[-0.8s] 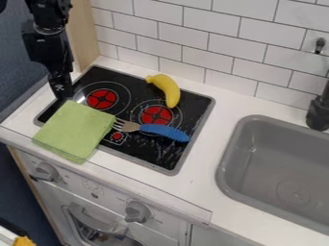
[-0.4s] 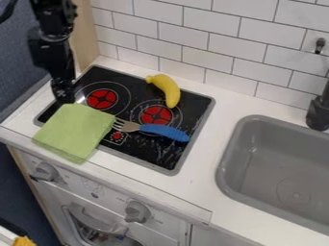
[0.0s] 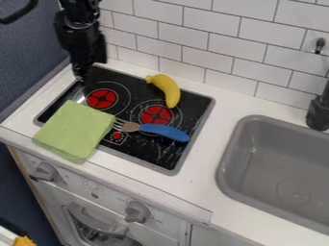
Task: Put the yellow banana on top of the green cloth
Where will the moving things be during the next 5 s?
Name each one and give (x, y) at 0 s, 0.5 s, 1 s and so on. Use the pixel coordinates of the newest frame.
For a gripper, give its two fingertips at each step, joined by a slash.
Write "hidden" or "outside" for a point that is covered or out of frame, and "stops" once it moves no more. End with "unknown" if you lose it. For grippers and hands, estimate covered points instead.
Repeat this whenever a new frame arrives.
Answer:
yellow banana: (167, 88) (167, 88) (167, 88) (167, 88) (158, 90) (148, 92) (144, 82) (116, 64) (73, 89) (78, 114) (78, 116)
black robot gripper: (88, 87)/(103, 63) (139, 76)/(158, 56) (163, 81)/(185, 65) (163, 92)/(190, 79) (156, 101)/(178, 90) (150, 107)/(167, 99) (147, 97)/(164, 89) (122, 82)/(140, 70) (84, 108)/(99, 92) (90, 128)/(102, 111) (85, 115)/(101, 94)

